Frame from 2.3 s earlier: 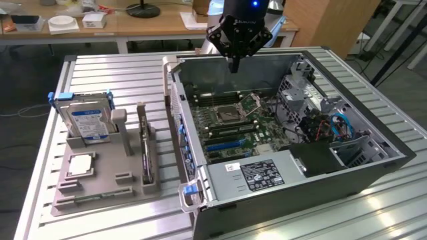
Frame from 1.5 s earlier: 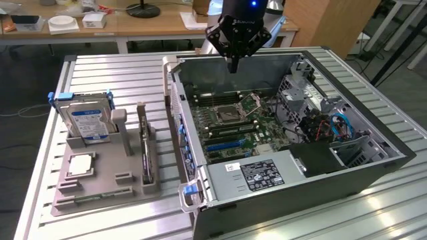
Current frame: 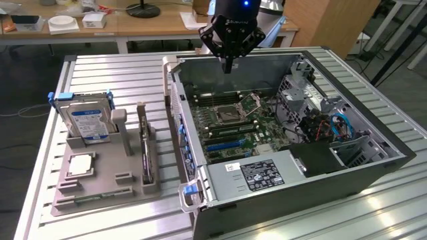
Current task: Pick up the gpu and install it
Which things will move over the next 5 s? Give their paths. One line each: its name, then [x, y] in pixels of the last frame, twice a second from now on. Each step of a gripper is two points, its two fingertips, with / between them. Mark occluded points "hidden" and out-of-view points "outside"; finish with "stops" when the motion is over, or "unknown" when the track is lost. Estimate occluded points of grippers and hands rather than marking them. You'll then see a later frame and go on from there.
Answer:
gripper: [226, 71]/[226, 71] [225, 72]/[224, 72] [223, 72]/[222, 72] [221, 72]/[221, 72] [219, 72]/[219, 72] [217, 72]/[217, 72] [215, 72]/[215, 72] [214, 72]/[213, 72] [212, 73]/[212, 73] [210, 73]/[210, 73] [209, 73]/[208, 73]

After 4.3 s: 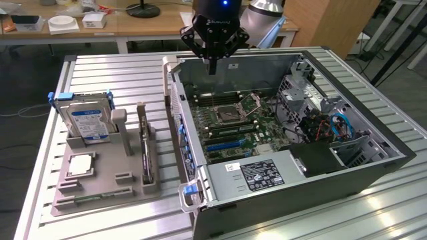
gripper: [211, 73]/[211, 73] [209, 73]/[209, 73] [207, 73]/[207, 73] [206, 73]/[206, 73] [204, 73]/[203, 73] [202, 73]/[201, 73] [200, 73]/[199, 73] [198, 74]/[197, 74] [195, 74]/[195, 74] [193, 74]/[193, 74] [191, 74]/[190, 74]

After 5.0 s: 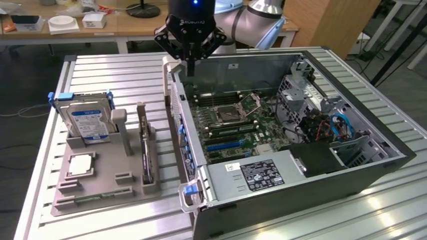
gripper: [191, 74]/[190, 74] [188, 74]/[188, 74] [185, 75]/[185, 75] [183, 75]/[183, 75] [180, 75]/[180, 75] [177, 75]/[177, 75] [174, 75]/[174, 75] [171, 76]/[170, 76] [168, 76]/[167, 76] [164, 76]/[164, 76] [161, 76]/[161, 76]

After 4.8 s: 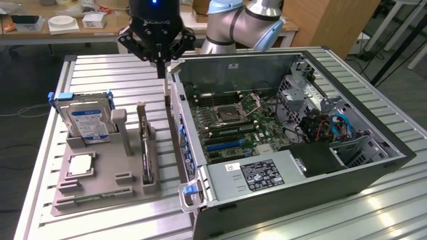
gripper: [163, 76]/[162, 76] [159, 77]/[159, 77] [156, 77]/[156, 77] [153, 77]/[153, 77] [150, 77]/[149, 77] [147, 78]/[146, 78] [143, 78]/[143, 78] [140, 78]/[140, 78] [137, 78]/[137, 78] stops

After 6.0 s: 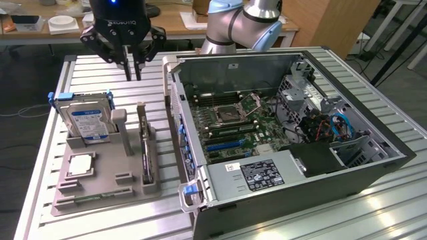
gripper: [137, 78]/[133, 79] [141, 78]/[129, 79] [142, 78]/[128, 79] [142, 79]/[128, 80] [143, 81]/[128, 81] [143, 82]/[128, 83] [143, 84]/[129, 85] [143, 86]/[129, 87] [143, 88]/[129, 89] [144, 90]/[129, 91] [144, 92]/[130, 93]

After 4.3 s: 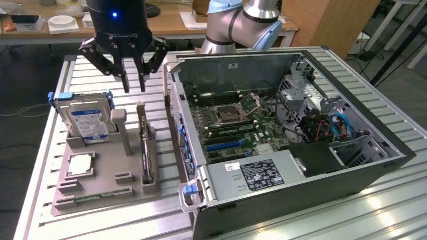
gripper: [144, 89]/[129, 90] [144, 91]/[129, 92] [144, 94]/[130, 94] [144, 96]/[130, 97] [145, 98]/[130, 99] [145, 101]/[131, 102] [145, 104]/[131, 105] [146, 106]/[131, 107] [146, 109]/[132, 110] [147, 112]/[132, 113] [147, 115]/[133, 116]

